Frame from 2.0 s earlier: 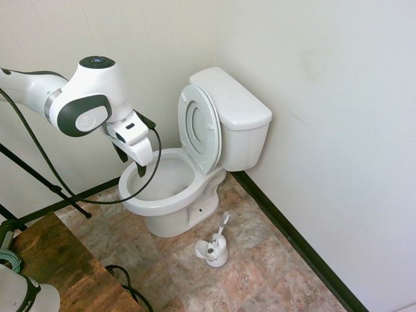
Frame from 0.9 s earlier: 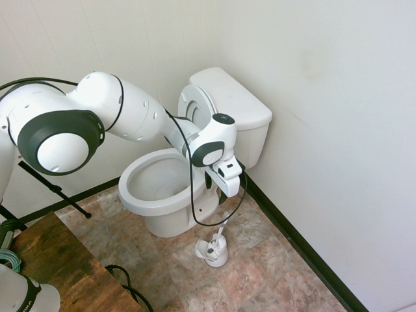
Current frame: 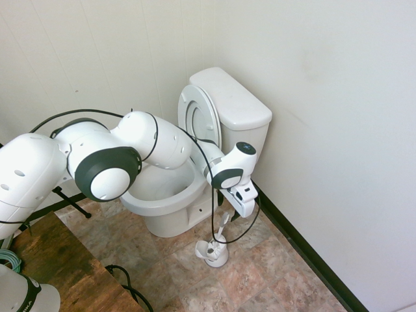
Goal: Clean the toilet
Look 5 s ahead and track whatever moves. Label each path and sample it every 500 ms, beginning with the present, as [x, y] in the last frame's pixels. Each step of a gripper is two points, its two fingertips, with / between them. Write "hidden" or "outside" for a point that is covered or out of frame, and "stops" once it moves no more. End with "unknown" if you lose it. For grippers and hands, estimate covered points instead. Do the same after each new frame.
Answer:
white toilet brush: [218, 237] [218, 237] [218, 237] [218, 237] [218, 237] [218, 237] [218, 237] [217, 237] [216, 237] [210, 242] [205, 246]
robot gripper: [220, 205]/[231, 221] [217, 212]/[229, 227] [217, 213]/[228, 226] [219, 216]/[226, 225] [222, 217]/[227, 224] [223, 219]/[227, 224] [219, 224]/[223, 229] [218, 226]/[222, 231] [216, 226]/[219, 231] [205, 233]/[209, 239] [195, 238]/[200, 244]

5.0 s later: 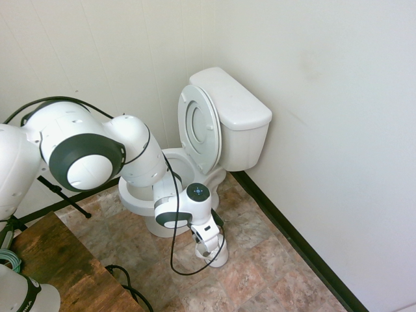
white toilet brush: [205, 246] [198, 247] [195, 239] [174, 200] [134, 162] [128, 150] [140, 153] [152, 157] [164, 160] [171, 160] [161, 158]
robot gripper: [195, 238]/[200, 244] [187, 243]/[191, 250] [182, 230]/[187, 236] [156, 184]/[161, 190] [110, 141]/[114, 146] [110, 131]/[114, 135] [125, 135]/[129, 138] [139, 137]/[142, 140] [152, 139]/[154, 142] [160, 139]/[162, 141] [149, 136]/[152, 139]

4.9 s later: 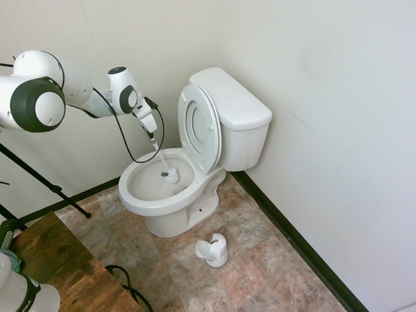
white toilet brush: [162, 157] [154, 164] [154, 171] [159, 180] [168, 181] [170, 177] [168, 170] [165, 163] [162, 159] [163, 159] [179, 191]
robot gripper: [150, 135]/[153, 138] [140, 142]/[144, 144] [138, 151]/[142, 154] [142, 164]/[146, 167] [152, 170]/[156, 173] [155, 165]/[159, 168] [152, 155]/[156, 157] [149, 144]/[153, 147] [146, 138]/[149, 141] [145, 136]/[149, 140] [161, 171]/[165, 174]

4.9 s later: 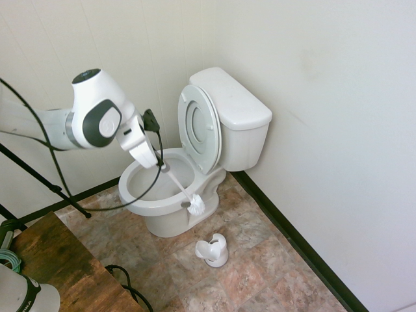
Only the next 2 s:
white toilet brush: [179, 184] [179, 212] [188, 219] [198, 224] [206, 229]
robot gripper: [160, 162]/[163, 166] [165, 194]/[169, 197] [177, 200]/[181, 204] [191, 204]/[195, 209] [202, 208]/[206, 213]

